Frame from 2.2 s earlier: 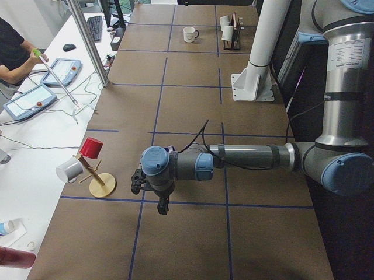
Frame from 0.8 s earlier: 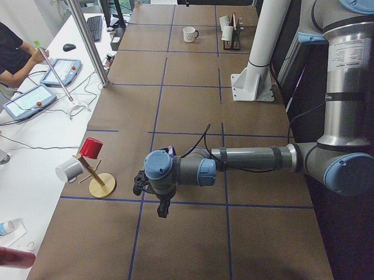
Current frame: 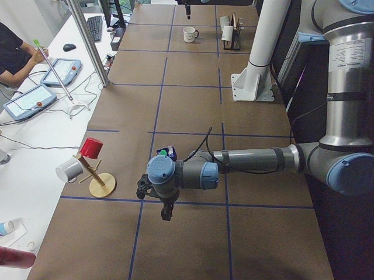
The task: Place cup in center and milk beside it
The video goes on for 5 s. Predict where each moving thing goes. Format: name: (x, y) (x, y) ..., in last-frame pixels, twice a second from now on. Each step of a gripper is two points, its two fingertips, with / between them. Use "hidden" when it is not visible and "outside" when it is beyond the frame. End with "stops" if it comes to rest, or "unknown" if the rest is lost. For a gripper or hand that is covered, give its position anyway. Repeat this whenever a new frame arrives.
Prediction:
white mug with black handle: (190, 34) (190, 35) (188, 40) (183, 52) (179, 65) (175, 72) (171, 77) stops
robot's left gripper: (170, 215)/(175, 194) (170, 215)/(175, 194) (170, 215)/(175, 194) (169, 215)/(175, 193) (168, 214)/(174, 193) (168, 214)/(175, 194) (171, 212)/(177, 191) (163, 182)/(165, 162) (153, 165)/(154, 145) (156, 163)/(156, 146) (161, 165)/(161, 147)
robot's right gripper: (189, 30)/(188, 26) (189, 35)/(188, 31) (188, 34)/(188, 33) (183, 42)/(183, 41) (177, 62)/(178, 62) (171, 71)/(172, 71) (170, 74)/(172, 72) (170, 61)/(173, 58) (171, 57)/(174, 54) stops

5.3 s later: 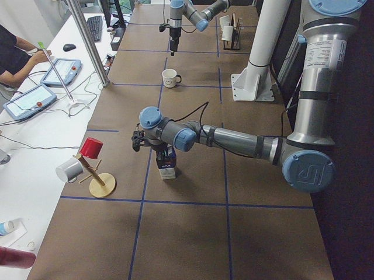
blue and white milk carton: (167, 163) (162, 140) (165, 114) (175, 87) (172, 83) (169, 82) stops
robot's left gripper: (163, 164)/(163, 148) (161, 150)/(161, 142) (166, 104)/(166, 98) (174, 83)/(175, 78) (169, 78)/(170, 73) (168, 79)/(168, 75) (166, 78)/(167, 70) (163, 65)/(165, 55) (155, 88)/(161, 77) (138, 137)/(149, 123) (134, 195)/(145, 176)
robot's right gripper: (172, 57)/(175, 53) (174, 49)/(177, 46) (177, 36)/(179, 33) (178, 35)/(180, 32) (178, 35)/(180, 32) (178, 35)/(180, 32) (178, 35)/(180, 32) (178, 35)/(181, 32) (176, 25)/(178, 22) (179, 8)/(179, 4) (182, 2)/outside

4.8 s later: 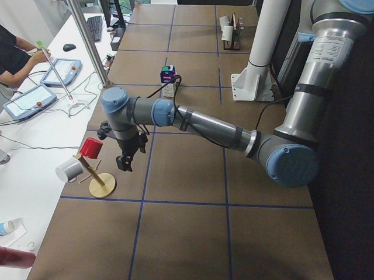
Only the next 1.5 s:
robot's left gripper: (131, 170)/(143, 153) (139, 203)/(149, 182) (149, 207)/(158, 186) (152, 208)/(160, 187)

